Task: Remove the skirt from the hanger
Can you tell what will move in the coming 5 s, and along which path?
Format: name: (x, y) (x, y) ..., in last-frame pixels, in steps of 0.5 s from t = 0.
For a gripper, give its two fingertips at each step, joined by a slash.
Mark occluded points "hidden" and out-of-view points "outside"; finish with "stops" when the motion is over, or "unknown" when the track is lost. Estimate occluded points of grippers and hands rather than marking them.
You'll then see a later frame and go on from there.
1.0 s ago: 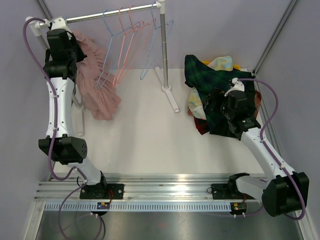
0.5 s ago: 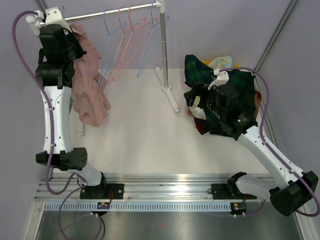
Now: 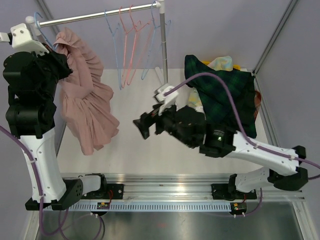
pink skirt: (86, 94) (93, 100) (92, 93) (95, 97) (104, 109) (126, 123) (152, 125) (223, 114) (234, 90) (236, 104) (236, 105)
blue hanger: (62, 67) (73, 72) (71, 68) (72, 71) (79, 89) (89, 119) (90, 116) (91, 108) (89, 92) (91, 51) (99, 52)
robot's left gripper: (65, 55)/(65, 55) (78, 65)/(78, 65) (75, 58)/(75, 58) (71, 56)/(71, 56) (85, 73)/(85, 72) (93, 108)/(94, 108) (93, 109)/(93, 109) (92, 101)/(92, 101) (89, 84)/(90, 84) (90, 42)/(91, 42) (98, 49)/(103, 48)
robot's right gripper: (135, 119)/(153, 106) (75, 138)/(97, 119) (88, 137)/(90, 135) (109, 168)/(109, 168) (117, 161)/(117, 161) (125, 95)/(125, 95) (179, 115)/(179, 115) (232, 33)/(232, 33) (225, 51)/(242, 56) (206, 91)/(221, 97) (197, 96)/(213, 100)

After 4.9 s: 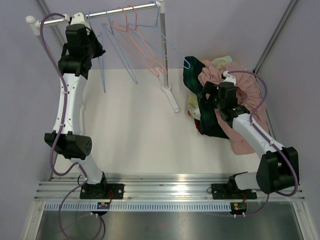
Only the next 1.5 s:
robot's left gripper: (99, 47)/(101, 46) (88, 81)/(108, 76) (83, 123)/(102, 117) (82, 118)/(102, 113)
robot's right gripper: (199, 95)/(214, 100) (200, 98)/(217, 100) (204, 117)/(219, 117) (201, 122)/(215, 123)

